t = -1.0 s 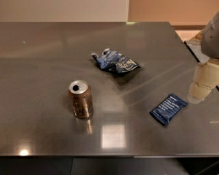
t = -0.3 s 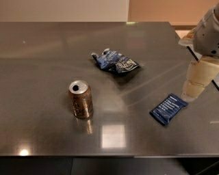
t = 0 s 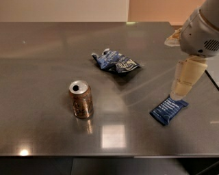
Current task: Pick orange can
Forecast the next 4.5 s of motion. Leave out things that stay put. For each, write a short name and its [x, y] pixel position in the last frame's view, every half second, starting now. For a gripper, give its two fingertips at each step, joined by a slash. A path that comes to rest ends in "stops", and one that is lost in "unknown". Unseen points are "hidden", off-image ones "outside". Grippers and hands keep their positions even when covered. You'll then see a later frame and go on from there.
orange soda can: [81, 99] [81, 99] [81, 99] [81, 99] [81, 99] [81, 99] [81, 99] [81, 99] [80, 97] [79, 92]
robot gripper: [175, 98]/[166, 43] [155, 100]/[142, 46] [135, 104]/[122, 51] [118, 107]/[107, 56] [107, 111]/[97, 60] [97, 113]/[88, 65] [91, 113]/[82, 70] [85, 111]/[77, 75] [79, 104]/[75, 81] [78, 98]/[74, 75]

